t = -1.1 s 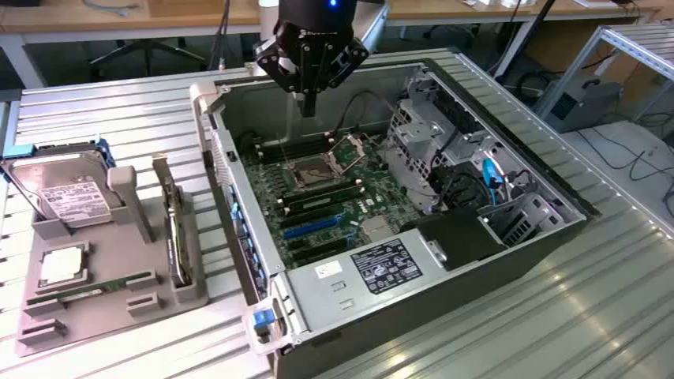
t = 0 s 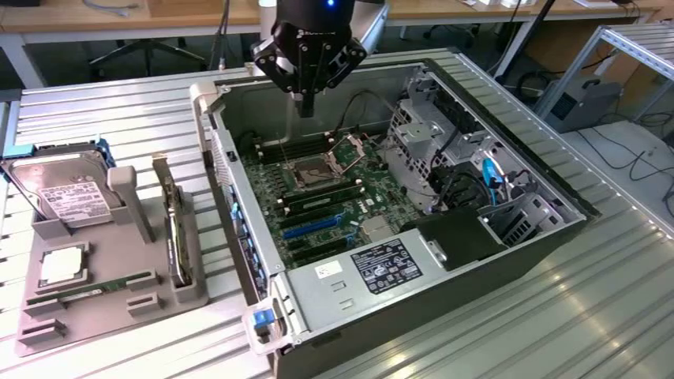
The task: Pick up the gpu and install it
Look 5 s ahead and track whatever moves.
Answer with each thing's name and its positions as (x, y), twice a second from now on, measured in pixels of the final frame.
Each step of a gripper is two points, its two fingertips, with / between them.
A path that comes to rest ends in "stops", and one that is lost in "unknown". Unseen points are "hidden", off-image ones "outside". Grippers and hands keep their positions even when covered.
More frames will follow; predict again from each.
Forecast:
gripper: (305, 112)/(305, 112) (301, 113)/(301, 113) (298, 113)/(297, 113) (293, 114)/(292, 114) (290, 114)/(290, 114) (288, 115)/(287, 115) (286, 115)/(285, 115) (284, 116)/(283, 116) (280, 116)/(280, 116) stops

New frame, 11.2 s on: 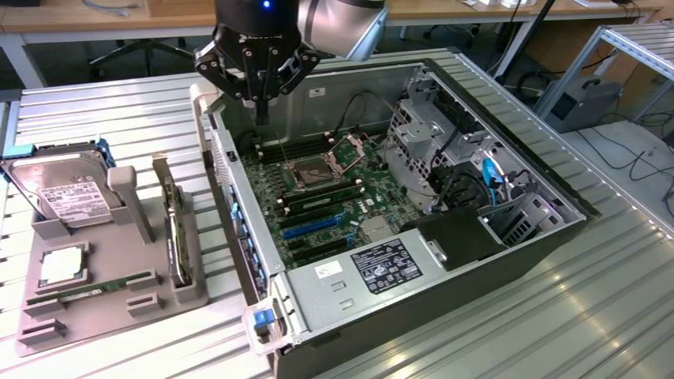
gripper: (262, 120)/(261, 120) (260, 120)/(260, 120) (257, 120)/(257, 120) (255, 121)/(254, 121) (253, 121)/(252, 121) (251, 121)/(251, 121) (250, 122)/(250, 122) stops

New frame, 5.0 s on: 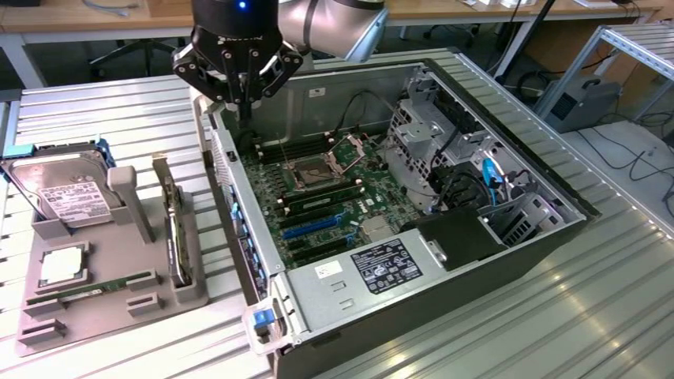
gripper: (246, 123)/(245, 123) (244, 123)/(243, 123) (242, 123)/(242, 123) (241, 123)/(240, 123) (239, 124)/(239, 124) (237, 124)/(237, 124) (236, 124)/(235, 124) (234, 125)/(233, 125) (231, 125)/(231, 125) (228, 126)/(228, 126) (226, 126)/(225, 126)

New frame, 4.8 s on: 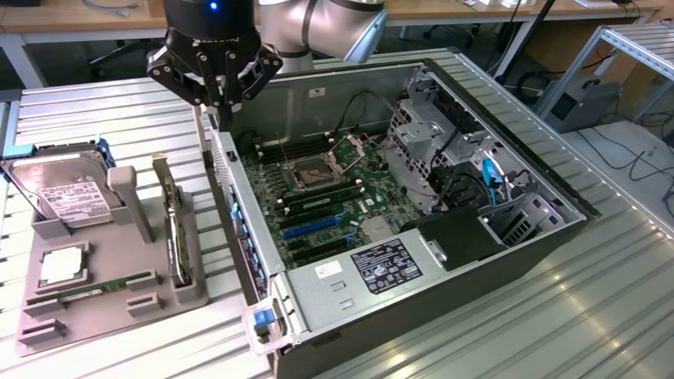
gripper: (227, 126)/(226, 126) (224, 126)/(223, 126) (220, 127)/(220, 127) (217, 127)/(217, 128) (215, 128)/(215, 128) (214, 128)/(213, 128) (212, 128)/(212, 128) (210, 129)/(209, 129) (208, 129)/(208, 129) stops

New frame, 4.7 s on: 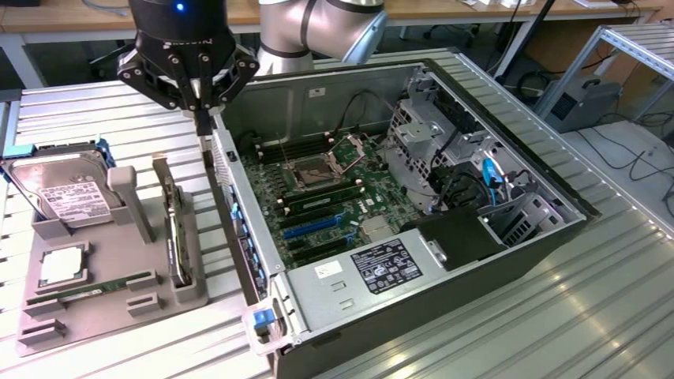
gripper: (205, 130)/(205, 130) (203, 130)/(202, 130) (200, 131)/(200, 131) (198, 131)/(197, 131) (194, 132)/(193, 132) (191, 132)/(190, 132) (187, 133)/(187, 133) (184, 133)/(183, 133) (180, 134)/(179, 134) (177, 135)/(176, 135) (174, 135)/(173, 135)

